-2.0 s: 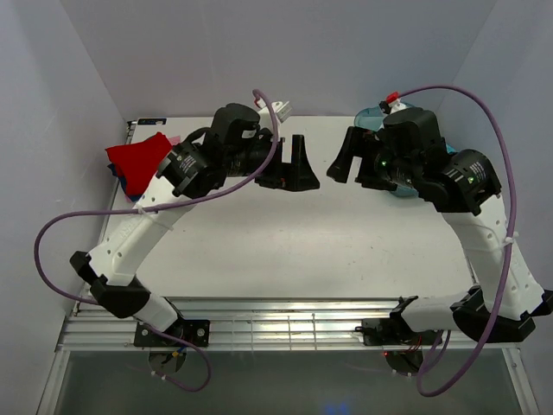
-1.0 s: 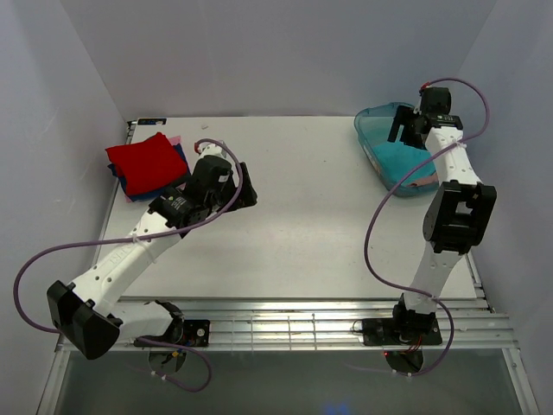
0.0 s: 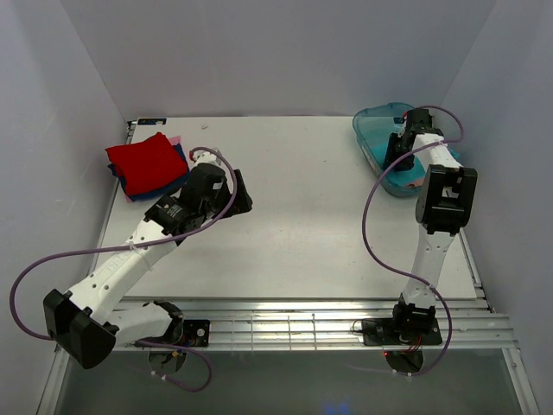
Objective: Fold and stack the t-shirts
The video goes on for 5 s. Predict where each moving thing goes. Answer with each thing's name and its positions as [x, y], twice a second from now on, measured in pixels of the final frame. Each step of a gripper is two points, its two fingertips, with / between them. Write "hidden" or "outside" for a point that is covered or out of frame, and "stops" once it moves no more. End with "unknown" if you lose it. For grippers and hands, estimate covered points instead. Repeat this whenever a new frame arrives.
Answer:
turquoise t-shirt: [404, 160] [395, 145] [373, 158] [342, 190] [311, 223] [302, 233] [302, 233] [300, 232] [295, 231] [287, 229] [291, 223]
robot's left gripper: [222, 207]/[251, 200] [223, 207]/[252, 200] [224, 207]/[252, 200] [219, 214]/[246, 204] [251, 215]/[278, 209] [270, 209]/[292, 203] [273, 215]/[286, 211] [277, 219]/[284, 217] [276, 212]/[276, 212] [257, 206]/[257, 206] [229, 175]/[229, 175]
robot's right gripper: [384, 166]/[395, 168] [403, 142]/[404, 142] [350, 94]/[351, 93] [345, 246]/[369, 247] [322, 225]/[337, 222] [293, 207]/[307, 202] [288, 212]/[298, 208] [293, 219]/[301, 216] [293, 211]/[301, 207] [312, 190]/[313, 190] [362, 143]/[363, 143]

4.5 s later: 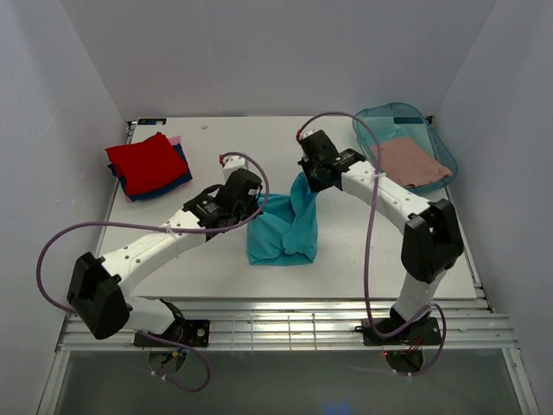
turquoise t-shirt: [283, 228] [292, 222] [301, 220] [316, 239] [316, 239] [316, 239] [316, 239] [302, 242] [278, 248] [272, 243] [278, 231]
robot's left gripper: [255, 205]/[255, 205] [227, 176]/[227, 176] [186, 222]/[214, 210] [216, 233]/[237, 226] [223, 274]/[241, 269] [226, 275]/[242, 270] [234, 269]/[234, 269] [228, 249]/[228, 249] [206, 218]/[206, 218] [204, 225]/[204, 224] [191, 207]/[192, 206]
robot's right gripper: [316, 185]/[317, 185] [364, 145]/[365, 145] [397, 166]/[397, 165] [379, 186]/[400, 184] [375, 197]/[395, 196] [373, 205]/[394, 204] [373, 218]/[392, 216] [370, 230]/[388, 228] [364, 232]/[382, 230] [363, 231]/[364, 230] [384, 148]/[384, 148]

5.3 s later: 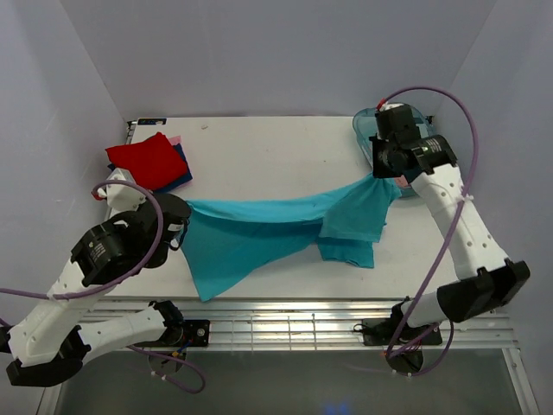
turquoise t-shirt: [284, 231] [277, 233] [271, 236] [271, 236] [271, 236] [270, 233] [322, 187] [337, 216] [305, 211] [287, 106] [283, 134]
robot's left gripper: [178, 204]/[180, 203] [182, 219]/[184, 217] [186, 222]/[188, 220] [187, 223]/[188, 221] [183, 223]/[185, 221] [188, 215]/[190, 214] [225, 125]/[225, 125] [211, 144]/[211, 144] [239, 149]/[239, 149] [209, 59]/[209, 59] [216, 145]/[216, 145]
robot's right gripper: [381, 169]/[382, 169] [344, 164]/[360, 162] [340, 204]/[349, 203] [327, 204]/[336, 202] [327, 210]/[333, 208] [335, 185]/[335, 185] [426, 116]/[427, 116] [474, 112]/[475, 112] [364, 105]/[365, 105] [381, 36]/[381, 36] [353, 118]/[354, 118]

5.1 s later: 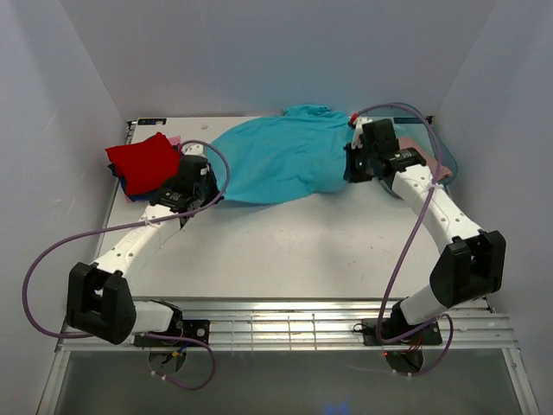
turquoise t-shirt: [283, 158] [282, 196] [285, 214] [283, 218] [283, 218] [285, 216] [289, 209] [293, 205] stops
robot's left gripper: [219, 191]/[219, 191] [220, 237]/[220, 237] [179, 249]/[207, 235] [207, 230]/[207, 230] [217, 223]/[217, 223] [210, 217]/[210, 217] [211, 200]/[211, 200] [218, 188]/[218, 188] [298, 184]/[299, 184] [322, 245]/[322, 245] [328, 252]/[329, 252]
robot's right gripper: [345, 174]/[346, 173] [341, 236]/[341, 236] [343, 279]/[369, 277] [350, 237]/[351, 237] [357, 221]/[358, 221] [357, 223]/[357, 222] [361, 216]/[361, 216] [363, 198]/[367, 198] [357, 213]/[370, 213] [356, 248]/[369, 249] [358, 254]/[371, 255]

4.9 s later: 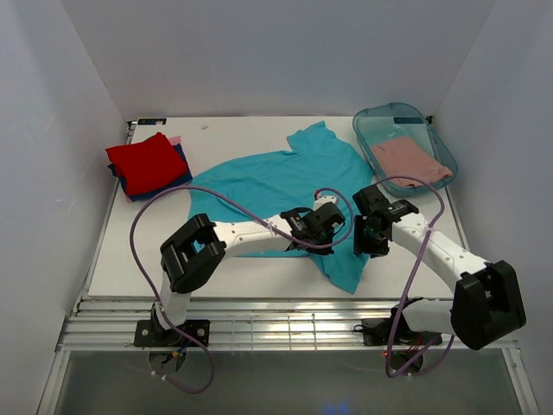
robot's left gripper: [328, 250]/[328, 250] [322, 262]/[322, 262] [320, 262]/[321, 263] [310, 269]/[310, 269] [310, 255]/[311, 255] [184, 280]/[211, 264] [181, 270]/[207, 254] [184, 265]/[208, 251] [184, 274]/[208, 259] [186, 277]/[208, 261] [191, 270]/[206, 260]
robot's right gripper: [358, 254]/[371, 255] [362, 255]/[363, 255] [364, 258]/[365, 258] [373, 256]/[374, 256] [383, 240]/[383, 240] [371, 231]/[384, 232] [365, 251]/[378, 252] [366, 254]/[379, 255] [368, 269]/[380, 271] [368, 274]/[378, 276] [367, 283]/[382, 285]

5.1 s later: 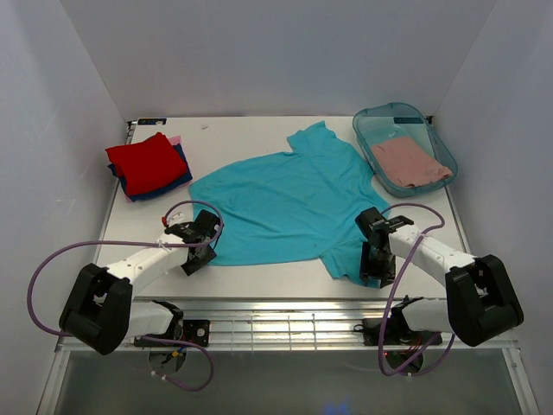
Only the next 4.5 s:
turquoise t-shirt: [295, 204] [295, 204] [294, 204] [293, 203] [293, 203] [293, 203] [292, 200] [293, 193] [295, 189] [295, 188]
robot's left gripper: [192, 269]/[205, 260] [192, 268]/[203, 260] [189, 261]/[201, 252] [187, 273]/[205, 261] [190, 271]/[204, 262] [199, 265]/[200, 264] [207, 238]/[208, 237] [200, 232]/[201, 231] [199, 216]/[200, 215] [183, 213]/[202, 201]
robot's right gripper: [366, 283]/[381, 285] [372, 280]/[373, 280] [378, 264]/[379, 265] [374, 255]/[375, 255] [375, 255]/[375, 255] [376, 254]/[377, 254] [368, 221]/[369, 221] [369, 197]/[369, 197] [363, 182]/[364, 181] [361, 171]/[375, 170]

